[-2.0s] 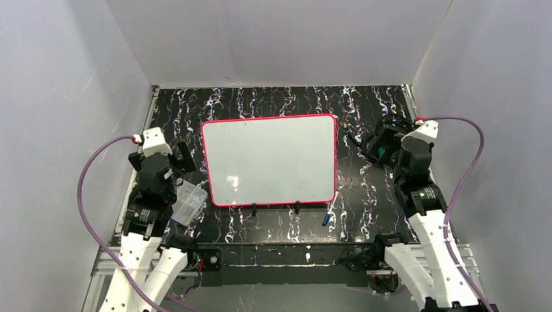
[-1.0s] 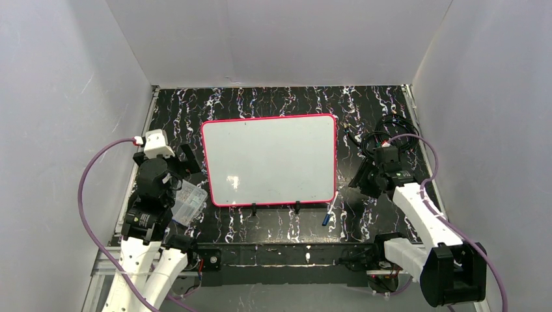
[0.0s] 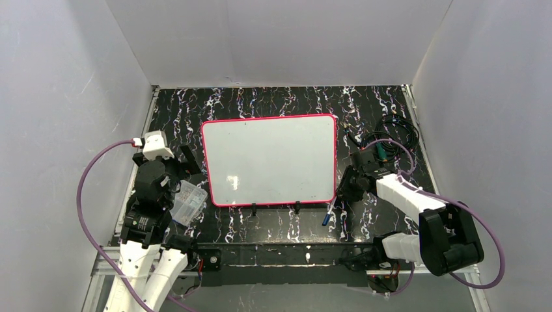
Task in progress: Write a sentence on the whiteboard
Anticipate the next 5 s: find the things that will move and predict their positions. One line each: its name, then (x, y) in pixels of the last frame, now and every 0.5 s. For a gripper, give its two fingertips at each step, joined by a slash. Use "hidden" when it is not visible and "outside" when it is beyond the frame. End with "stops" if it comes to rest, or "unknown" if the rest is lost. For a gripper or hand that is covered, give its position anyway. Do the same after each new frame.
white marker pen: (332, 206) (337, 206) (352, 192) (336, 167) (310, 152) (299, 156) (290, 168) (283, 193) (282, 195) (281, 195) (290, 180)
blue marker cap: (326, 220) (333, 220) (347, 205) (330, 183) (305, 169) (293, 173) (282, 182) (272, 200) (271, 201) (271, 201) hidden
robot's left gripper: (164, 156)/(193, 150) (164, 157)/(194, 151) (188, 152)/(216, 155) (232, 152)/(250, 165) (290, 174)/(305, 187) (298, 171)/(300, 172) (283, 191)/(284, 193) (276, 204)/(277, 206) (277, 205)/(277, 207) (276, 205)/(277, 207) (263, 206)/(264, 208)
robot's right gripper: (335, 193)/(342, 197) (341, 192)/(343, 192) (357, 176)/(359, 177) (346, 146)/(347, 146) (310, 132)/(311, 132) (296, 134)/(297, 134) (295, 140)/(309, 136) (285, 185)/(292, 180) (281, 196)/(284, 193) (283, 193)/(284, 192) (295, 174)/(296, 173)

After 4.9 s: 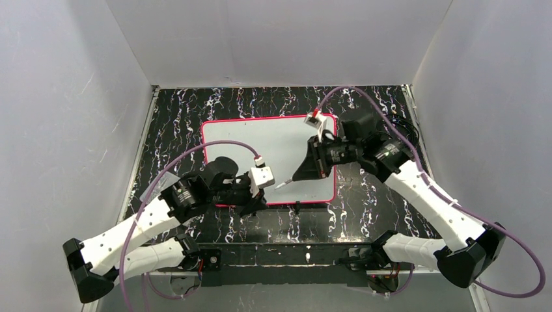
white marker pen: (289, 181) (298, 176) (312, 161) (314, 158) (315, 157) (315, 156) (297, 158) (272, 166) (247, 158) (228, 148) (222, 142)
robot's left gripper: (267, 204)/(268, 206) (262, 204)/(264, 206) (273, 215)/(275, 217) (276, 222)/(277, 224) (271, 218)/(279, 227) (270, 192)/(287, 208) (210, 144)/(233, 146) (190, 125)/(207, 121) (202, 126)/(213, 122) (206, 125)/(213, 121) (209, 125)/(215, 122)
robot's right gripper: (292, 178)/(293, 177) (302, 171)/(303, 170) (315, 159)/(317, 158) (318, 156)/(319, 156) (318, 157)/(320, 156) (319, 155)/(320, 154) (301, 157)/(302, 156) (276, 165)/(278, 164) (246, 164)/(248, 163) (228, 147)/(230, 146) (223, 142)/(225, 140)

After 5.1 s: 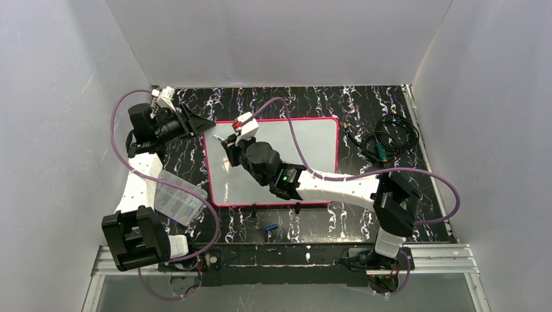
white marker pen: (222, 140) (223, 142) (224, 145) (226, 148) (227, 146) (228, 144) (227, 147) (225, 152) (224, 160) (227, 154) (230, 150)
robot's right gripper: (223, 141)/(225, 140) (225, 142)/(227, 141) (226, 144)/(228, 143) (229, 147)/(231, 146) (231, 142)/(233, 141) (231, 143)/(233, 142) (229, 147)/(231, 146) (226, 152)/(228, 151) (226, 160)/(228, 159) (228, 156)/(230, 155) (232, 151)/(234, 150)

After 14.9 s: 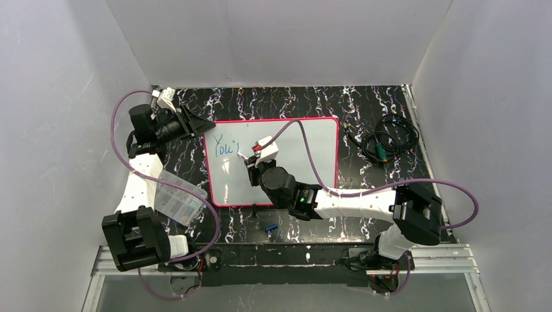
white marker pen: (245, 159) (246, 155) (248, 153) (253, 153) (253, 153) (256, 152) (255, 149) (253, 150) (252, 154) (254, 156) (257, 155)
robot's right gripper: (247, 159)/(249, 158) (248, 156)/(250, 155) (249, 154)/(252, 153) (253, 154)/(256, 153) (254, 154)/(257, 154) (258, 153)/(260, 152) (257, 150)/(259, 149) (255, 151)/(257, 150) (254, 154)/(256, 153) (255, 157)/(257, 156) (260, 156)/(262, 155)

